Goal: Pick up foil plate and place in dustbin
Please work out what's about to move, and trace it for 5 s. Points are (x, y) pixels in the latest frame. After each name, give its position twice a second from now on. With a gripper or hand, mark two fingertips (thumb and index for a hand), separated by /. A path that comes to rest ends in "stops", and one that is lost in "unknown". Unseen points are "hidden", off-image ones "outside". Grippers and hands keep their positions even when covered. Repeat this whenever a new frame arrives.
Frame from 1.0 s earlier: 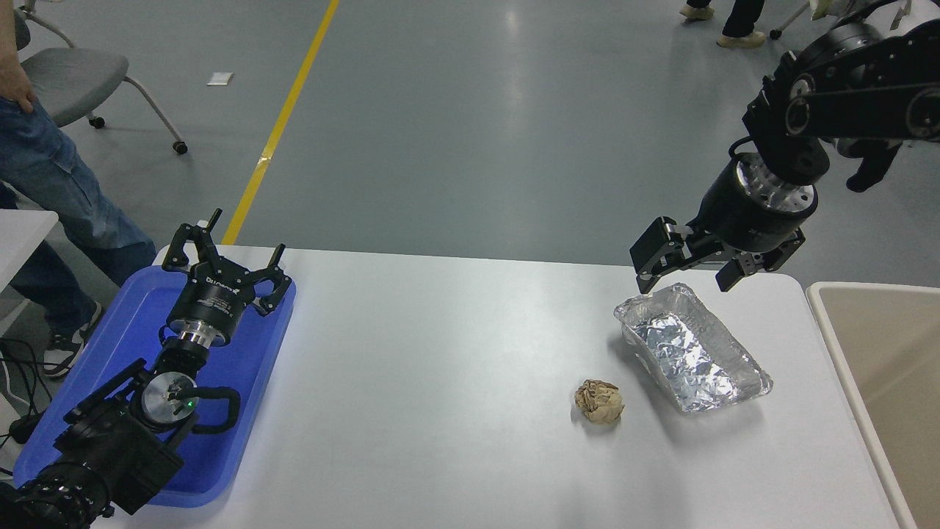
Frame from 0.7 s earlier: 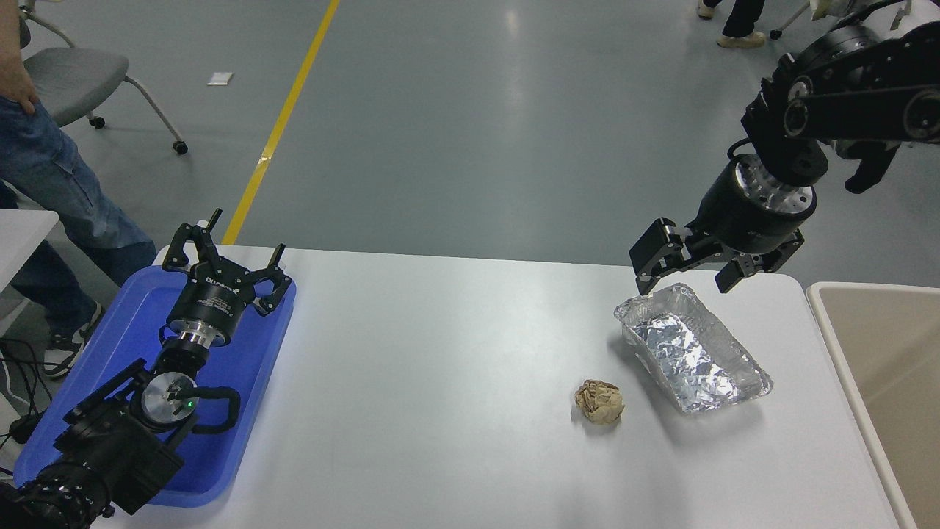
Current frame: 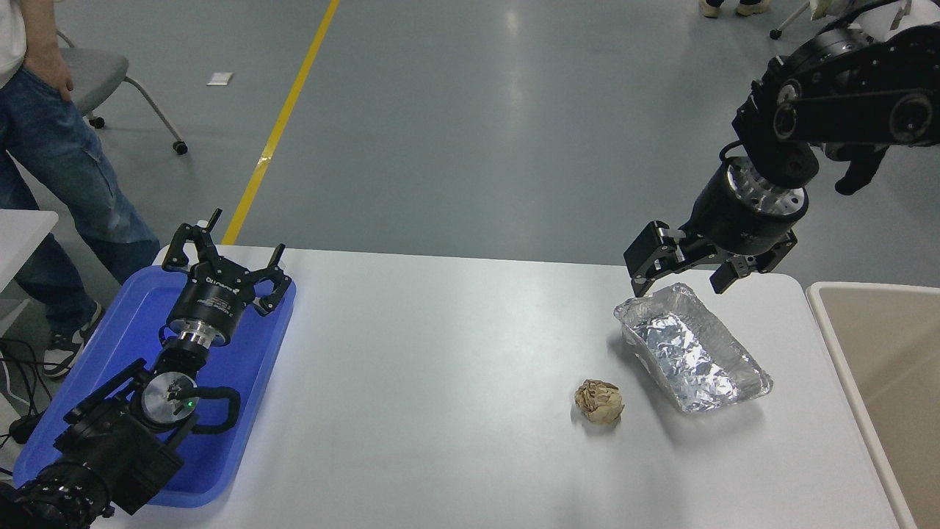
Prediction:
left hand: (72, 85)/(68, 101) (37, 84)/(30, 101) (106, 176)/(100, 192) (240, 151)/(239, 167) (307, 148)/(305, 162) (349, 106)/(342, 117) (360, 100)/(354, 112) (366, 113)/(360, 124) stops
right hand: outside (113, 60)/(117, 72) outside outside (364, 19)/(369, 26) (473, 32)/(476, 40) (489, 38)/(492, 45) (486, 45)/(489, 53) stops
robot's right gripper: (643, 287)/(715, 285) (641, 286)/(714, 283) (651, 256)/(721, 257) (688, 261)/(754, 266) (736, 300)/(802, 320) (749, 337)/(802, 381) (733, 370)/(775, 420) (735, 380)/(768, 425) (734, 402)/(748, 420) (730, 415)/(730, 415) (745, 384)/(745, 384)

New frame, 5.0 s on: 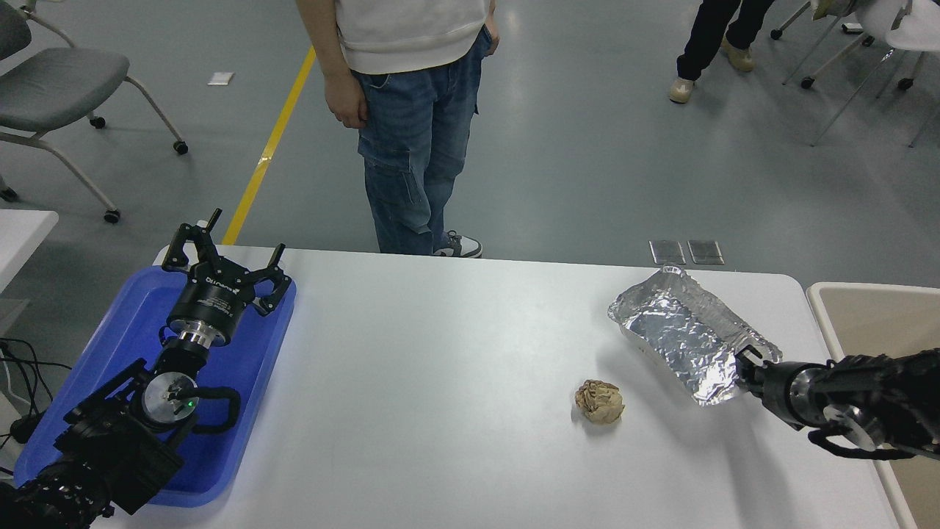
aluminium foil tray: (690, 334) (712, 284) (755, 186) (797, 146) (862, 174) (927, 247) (935, 340) (927, 406) hidden hidden hidden
robot's right gripper: (746, 383)/(746, 383) (777, 336)/(777, 336) (839, 230)/(839, 230) (877, 182)/(877, 182) outside outside outside outside outside outside (788, 145)/(848, 172)

